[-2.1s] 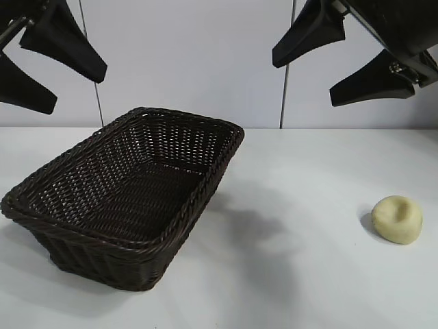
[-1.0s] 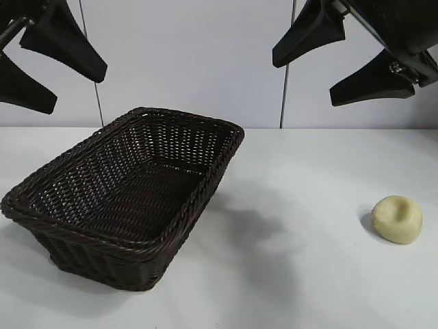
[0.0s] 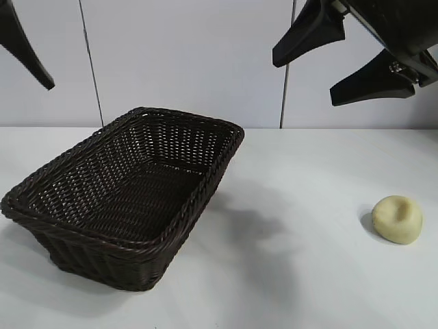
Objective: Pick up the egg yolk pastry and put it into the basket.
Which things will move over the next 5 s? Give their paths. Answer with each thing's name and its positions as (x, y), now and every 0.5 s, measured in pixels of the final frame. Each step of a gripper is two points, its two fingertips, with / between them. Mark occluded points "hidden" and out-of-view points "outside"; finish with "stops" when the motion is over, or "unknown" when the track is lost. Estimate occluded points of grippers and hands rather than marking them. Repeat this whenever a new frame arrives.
dark brown wicker basket: (125, 197) (125, 197) (125, 197) (125, 197) (127, 197) (130, 194) (133, 190) (151, 174) (154, 173) (164, 177) (167, 192)
left gripper: (52, 87)/(0, 127) (62, 100)/(0, 147) (83, 169)/(10, 226) (91, 198)/(28, 256) (87, 223)/(48, 268) (65, 226)/(52, 248) (48, 209)/(36, 228) (52, 193)/(39, 205) (42, 177)/(27, 187) (64, 168)/(51, 175) (75, 182)/(63, 188)

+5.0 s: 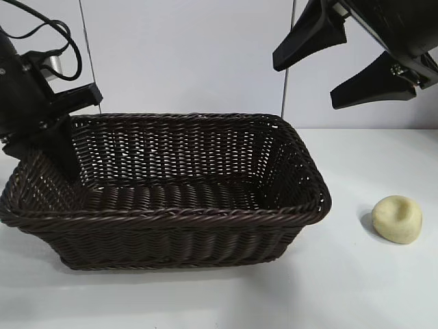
dark brown wicker basket: (166, 191) (178, 201) (178, 213) (178, 218) stops
left gripper: (74, 182)/(62, 187) (90, 192)/(77, 196) (92, 201)/(80, 205) (105, 189)/(50, 199) (78, 166)/(28, 181) (25, 128)/(7, 141) outside outside outside outside outside
right gripper: (274, 64)/(333, 102) (276, 66)/(333, 103) (275, 66)/(333, 104) (275, 67)/(333, 104) (276, 68)/(333, 105) (276, 69)/(334, 105) (275, 70)/(334, 106) (275, 72)/(333, 107) (274, 73)/(332, 109) (275, 75)/(333, 110) (276, 77)/(334, 112)

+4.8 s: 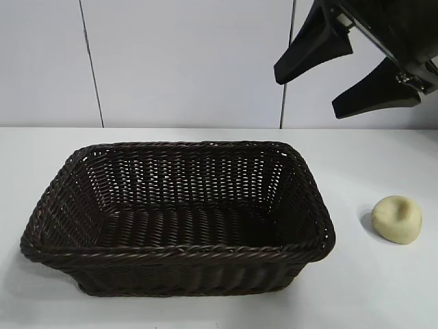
pale yellow egg yolk pastry: (397, 219) (397, 219) (397, 219) (397, 219) (397, 219) (397, 219) (397, 219) (397, 219) (394, 219) (400, 186) (411, 133)
right gripper: (276, 77)/(334, 112) (276, 77)/(335, 114) (286, 84)/(347, 121) (323, 96)/(387, 133) (374, 85)/(432, 122) (389, 99)/(437, 132) (382, 153)/(437, 179) (366, 189)/(430, 211) (378, 207)/(412, 213) (394, 176)/(416, 175) (407, 122)/(429, 121)

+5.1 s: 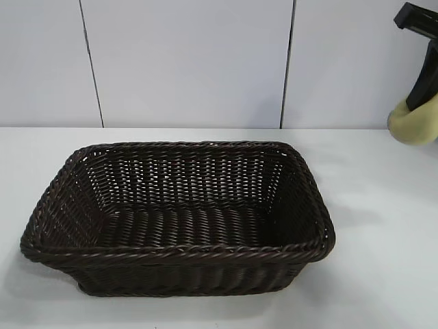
pale yellow egg yolk pastry: (414, 119) (323, 111) (233, 103) (190, 142) (187, 188) (187, 222) (188, 225) stops
right gripper: (410, 108)/(433, 107) (317, 98)/(342, 95) (228, 88)/(252, 86) (186, 128)/(209, 127) (173, 159)/(211, 165) (158, 166)/(220, 183) (221, 143)/(286, 156) (294, 115)/(360, 124) (366, 91)/(429, 94) (407, 95)/(437, 98) outside

